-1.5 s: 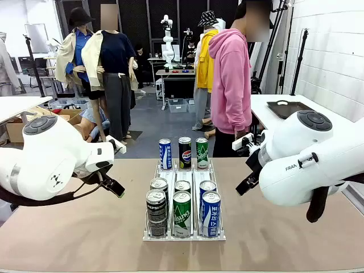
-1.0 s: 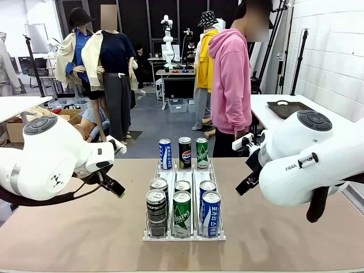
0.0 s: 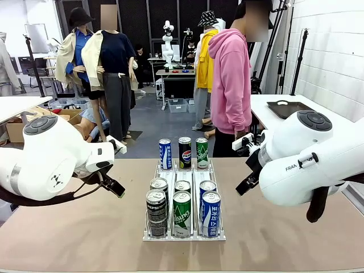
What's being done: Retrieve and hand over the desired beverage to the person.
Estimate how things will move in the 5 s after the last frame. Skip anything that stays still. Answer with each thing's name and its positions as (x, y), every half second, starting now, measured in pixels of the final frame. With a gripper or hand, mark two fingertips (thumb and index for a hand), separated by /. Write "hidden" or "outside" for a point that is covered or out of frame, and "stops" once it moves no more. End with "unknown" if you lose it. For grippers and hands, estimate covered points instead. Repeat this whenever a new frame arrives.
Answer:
dark brown serving tray: (292, 110) (292, 110) (292, 110) (292, 110) (292, 110) (274, 107) (250, 103) (218, 103) (195, 112) (187, 126) (183, 128)
hand on the left: (246, 144)/(243, 151) (254, 133)/(252, 140) (263, 121)/(261, 129) (271, 110)/(270, 117) (298, 111)/(298, 118) (273, 105)/(272, 114) (235, 97)/(233, 108) (195, 94)/(190, 106) (171, 104)/(162, 114) (162, 119)/(151, 127) (158, 120)/(148, 130)
hand on the right: outside outside outside outside outside outside outside (242, 84)/(245, 99) (224, 95)/(228, 111) (216, 111)/(222, 125) (214, 113)/(219, 127)
robot's left gripper: (118, 188)/(100, 176) (118, 188)/(100, 176) (114, 182)/(95, 172) (98, 143)/(82, 141) (51, 119)/(45, 130) outside outside stops
robot's right gripper: (245, 169)/(227, 182) (245, 169)/(227, 182) (247, 165)/(229, 177) (260, 138)/(241, 141) (288, 119)/(279, 108) (337, 121)/(342, 107) (353, 126)/(359, 112) stops

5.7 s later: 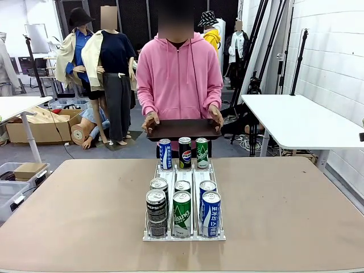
dark brown serving tray: (184, 130) (185, 131) (186, 133) (185, 136) (184, 139) (179, 140) stops
green Chilsung Cider can: (202, 153) (202, 153) (202, 153) (202, 153) (202, 153) (202, 153) (205, 139) (205, 117) (203, 107) stops
hand on the left: (159, 122)/(147, 132) (159, 122)/(145, 131) (159, 121)/(143, 130) (155, 128)/(145, 135) (151, 138)/(147, 142) (147, 138)/(143, 141) stops
hand on the right: (215, 114)/(220, 129) (217, 120)/(222, 131) (220, 127)/(225, 133) (214, 132)/(223, 139) (206, 137)/(221, 146) (197, 145)/(210, 155) (199, 135)/(212, 142) (199, 114)/(211, 117) (198, 105)/(210, 106) stops

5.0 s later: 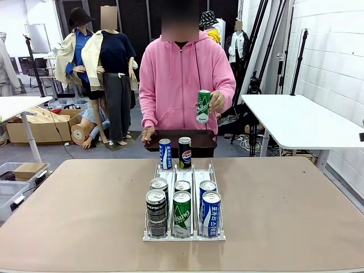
green Chilsung Cider can: (203, 106) (204, 107) (204, 124) (203, 148) (202, 153) stops
hand on the right: (197, 105)/(209, 104) (197, 106)/(210, 105) (198, 122)/(210, 123) (197, 144)/(210, 149) (201, 145)/(217, 150) (211, 137)/(223, 144) (214, 131)/(216, 140) (215, 130)/(217, 139) (217, 129)/(218, 138) stops
robot's left gripper: outside outside outside outside outside outside outside (1, 101)/(4, 123) (21, 109)/(22, 131) (72, 116)/(66, 133) (114, 114)/(101, 126)

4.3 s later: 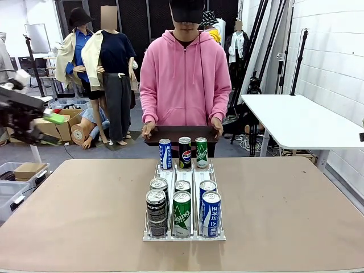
robot's left gripper: (50, 116)/(47, 135) (102, 114)/(91, 128) (130, 123)/(113, 131) (154, 140)/(132, 140) (171, 156)/(147, 152) (183, 168)/(157, 161) (186, 175)/(160, 166) (186, 174)/(160, 166) (186, 174)/(160, 166) (188, 180)/(161, 171) (194, 186)/(168, 176)

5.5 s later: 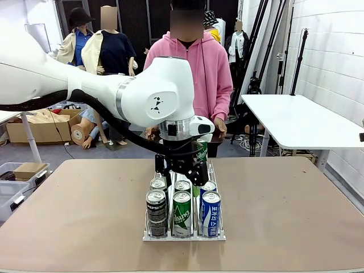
green Chilsung Cider can: (182, 214) (182, 214) (182, 214) (182, 214) (182, 214) (182, 214) (183, 214) (183, 214) (183, 214) (183, 205) (181, 171)
robot's left gripper: (194, 191)/(168, 181) (192, 196)/(166, 186) (194, 200)/(168, 189) (194, 205)/(169, 194) (193, 206)/(168, 194) (193, 209)/(169, 197) (188, 207)/(173, 200) (188, 207)/(173, 200) (188, 207)/(173, 200) (189, 203)/(173, 196) (190, 166)/(173, 160)

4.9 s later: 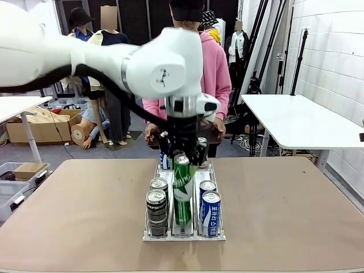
dark brown serving tray: (184, 136) (184, 136) (184, 136) (184, 136) (184, 136) (184, 136) (184, 136) (185, 134) (187, 124) (186, 125) (184, 138)
green Chilsung Cider can: (183, 177) (173, 143) (129, 135) (87, 144) (66, 149) stops
green Chilsung Cider can: (183, 205) (182, 214) stops
hand on the left: (147, 135)/(148, 141) (147, 135)/(148, 141) (147, 135)/(147, 140) (147, 135)/(147, 141) (147, 135)/(147, 141) (147, 135)/(147, 141) (147, 135)/(147, 141) (148, 133)/(148, 139) (149, 120)/(147, 127) (145, 121)/(139, 128) (136, 132)/(128, 139)
hand on the right: (220, 129)/(222, 137) (220, 129)/(221, 137) (220, 129)/(221, 137) (220, 129)/(221, 137) (220, 129)/(221, 137) (220, 129)/(221, 137) (220, 129)/(221, 137) (221, 127)/(222, 135) (225, 116)/(227, 126) (230, 117)/(233, 127) (235, 129)/(239, 138)
robot's left gripper: (190, 174)/(173, 167) (182, 136)/(165, 131) (140, 123)/(124, 118) (91, 134)/(75, 129) (68, 136)/(51, 132) stops

